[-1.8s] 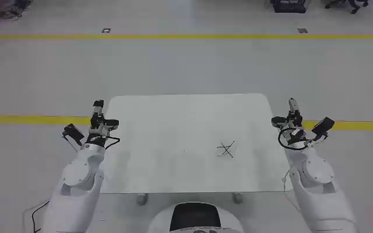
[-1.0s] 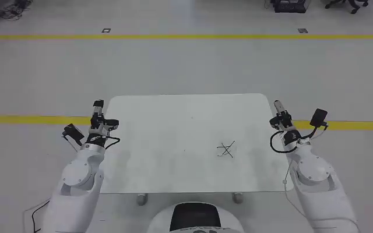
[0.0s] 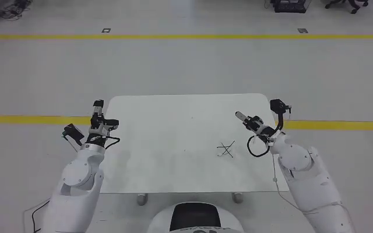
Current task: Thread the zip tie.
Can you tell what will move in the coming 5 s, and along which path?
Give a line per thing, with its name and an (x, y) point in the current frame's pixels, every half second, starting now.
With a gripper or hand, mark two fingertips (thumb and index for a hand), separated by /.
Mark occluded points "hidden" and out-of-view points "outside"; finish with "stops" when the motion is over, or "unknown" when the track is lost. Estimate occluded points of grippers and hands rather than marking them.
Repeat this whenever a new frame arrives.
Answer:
hand on the right: (244, 124)/(237, 113) (238, 132)/(229, 125) (231, 139)/(223, 136) (228, 144)/(221, 142) (227, 146)/(220, 147) (224, 148)/(217, 150) (220, 151)/(214, 153) (219, 150)/(214, 152) (221, 149)/(216, 151) (220, 149)/(214, 149) (218, 149)/(212, 147)
robot's right gripper: (236, 112)/(253, 121) (228, 126)/(251, 125) (220, 138)/(244, 129) (218, 142)/(241, 128) (219, 148)/(239, 131) (217, 150)/(239, 132) (214, 155)/(240, 142) (211, 152)/(237, 139) (215, 153)/(244, 145) (212, 150)/(242, 149) (210, 149)/(239, 148)

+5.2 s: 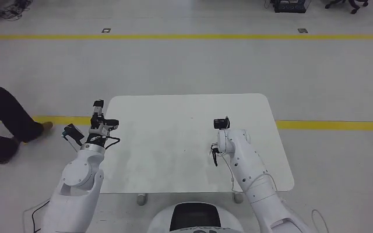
hand on the right: (218, 149)/(212, 147) (221, 146)/(214, 143) (220, 146)/(213, 143) (220, 146)/(212, 143) (221, 147)/(217, 144) (222, 147)/(219, 145) (223, 147)/(220, 146) (223, 147)/(220, 146) stops
robot's right gripper: (210, 149)/(239, 148) (212, 143)/(241, 147) (212, 142)/(239, 149) (211, 142)/(239, 148) (215, 143)/(236, 148) (220, 144)/(233, 147) (221, 144)/(234, 146) (222, 145)/(235, 147) (224, 146)/(234, 147) (229, 145)/(229, 145) (233, 140)/(234, 141)

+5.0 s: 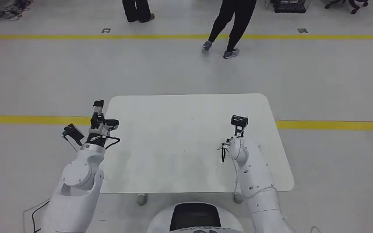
black zip tie: hidden (226, 144) (220, 148) (219, 142) (218, 139) (214, 136) (212, 134) stops
hand on the left: (118, 123)/(99, 101) (118, 123)/(99, 101) (118, 123)/(99, 101) (118, 123)/(99, 101) (121, 122)/(103, 100) (143, 131)/(129, 107) (171, 144)/(164, 118) (186, 150)/(183, 123) (188, 150)/(184, 125) (193, 150)/(188, 127) (197, 150)/(192, 130)
hand on the right: (225, 147)/(223, 144) (225, 145)/(224, 142) (220, 148)/(219, 145) (219, 143)/(218, 140) (218, 140)/(217, 137) (213, 137)/(213, 134) (211, 135)/(210, 132) stops
robot's left gripper: (113, 122)/(99, 101) (113, 122)/(99, 101) (113, 122)/(99, 101) (113, 122)/(99, 101) (113, 121)/(99, 101) (149, 133)/(140, 111) (173, 146)/(171, 123) (183, 147)/(183, 123) (186, 151)/(188, 127) (199, 152)/(203, 133) (193, 147)/(192, 130)
robot's right gripper: (233, 140)/(234, 141) (224, 141)/(224, 141) (219, 146)/(219, 146) (217, 145)/(217, 145) (216, 136)/(216, 136) (209, 132)/(209, 132) (209, 129)/(209, 129) (209, 130)/(209, 130) (212, 128)/(212, 128) (221, 132)/(221, 132) (210, 129)/(210, 130)

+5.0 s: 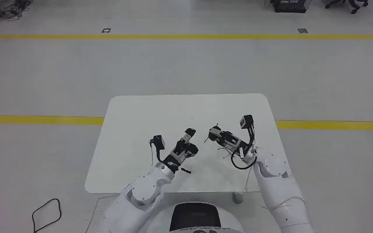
black zip tie: (211, 133) (208, 133) (205, 134) (205, 135) (205, 136) (205, 137) (205, 137) (202, 138) (200, 140) (197, 141) (197, 144)
hand on the left: (197, 150)/(192, 130) (199, 150)/(193, 131) (200, 150)/(194, 132) (203, 151)/(199, 135) (204, 150)/(201, 138) (205, 149)/(203, 141) (205, 149)/(202, 142) (202, 149)/(199, 143) (199, 150)/(196, 144) (196, 150)/(193, 145) (195, 153)/(192, 148)
hand on the right: (210, 134)/(210, 130) (207, 134)/(207, 131) (204, 135)/(205, 131) (204, 136)/(205, 132) (204, 136)/(204, 133) (204, 137)/(204, 134) (203, 138)/(203, 134) (207, 139)/(208, 133) (211, 140)/(214, 130) (214, 141)/(220, 128) (215, 146)/(221, 132)
robot's left gripper: (193, 147)/(192, 130) (193, 146)/(190, 131) (198, 146)/(194, 132) (200, 147)/(200, 135) (199, 148)/(199, 137) (203, 145)/(204, 142) (203, 144)/(203, 142) (203, 143)/(203, 143) (200, 144)/(201, 144) (195, 147)/(195, 146) (196, 148)/(196, 148)
robot's right gripper: (210, 129)/(210, 130) (206, 129)/(206, 129) (204, 131)/(204, 131) (203, 131)/(203, 131) (203, 132)/(203, 132) (203, 133)/(203, 133) (203, 133)/(203, 134) (203, 134)/(203, 134) (205, 130)/(204, 137) (221, 127)/(215, 138) (221, 127)/(215, 140)

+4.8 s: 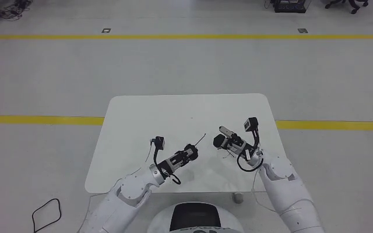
black zip tie: (198, 143) (196, 147) (198, 151) (200, 155) (203, 159) (204, 162) (205, 164) (205, 163) (205, 163) (206, 161) (207, 160)
hand on the left: (196, 152)/(194, 147) (193, 155)/(190, 150) (193, 158)/(191, 154) (195, 162)/(193, 157) (196, 165)/(195, 160) (196, 167)/(195, 163) (196, 169)/(195, 165) (196, 169)/(195, 165) (196, 169)/(195, 165) (196, 170)/(196, 163) (196, 172)/(197, 161)
hand on the right: (214, 142)/(220, 128) (216, 152)/(221, 138) (217, 157)/(222, 143) (215, 160)/(220, 146) (213, 162)/(218, 148) (213, 161)/(215, 152) (214, 160)/(214, 156) (215, 160)/(214, 156) (214, 161)/(213, 157) (215, 160)/(214, 156) (216, 158)/(214, 154)
robot's left gripper: (196, 148)/(196, 148) (190, 154)/(190, 154) (193, 156)/(193, 156) (198, 163)/(198, 162) (196, 164)/(196, 163) (197, 168)/(197, 168) (197, 168)/(197, 167) (197, 167)/(197, 167) (197, 167)/(197, 167) (197, 167)/(197, 167) (197, 174)/(196, 161)
robot's right gripper: (221, 127)/(215, 140) (228, 137)/(220, 151) (224, 143)/(217, 158) (216, 146)/(209, 164) (219, 147)/(212, 164) (213, 155)/(211, 158) (213, 157)/(212, 158) (213, 157)/(213, 158) (213, 157)/(212, 160) (213, 159)/(213, 159) (214, 155)/(214, 156)

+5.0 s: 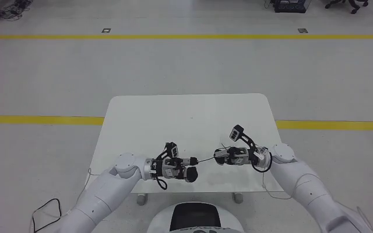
hand on the left: (196, 172)/(197, 161) (195, 165)/(197, 151) (196, 160)/(199, 145) (198, 159)/(203, 144) (200, 160)/(205, 145) (200, 160)/(206, 146) (200, 161)/(206, 146) (201, 161)/(207, 147) (203, 160)/(207, 150) stops
robot's left gripper: (197, 174)/(196, 161) (193, 172)/(194, 153) (196, 163)/(197, 146) (199, 160)/(202, 142) (201, 163)/(205, 145) (200, 163)/(204, 145) (201, 163)/(204, 146) (201, 164)/(205, 146) (202, 163)/(206, 148) (205, 161)/(208, 150) (205, 159)/(207, 151)

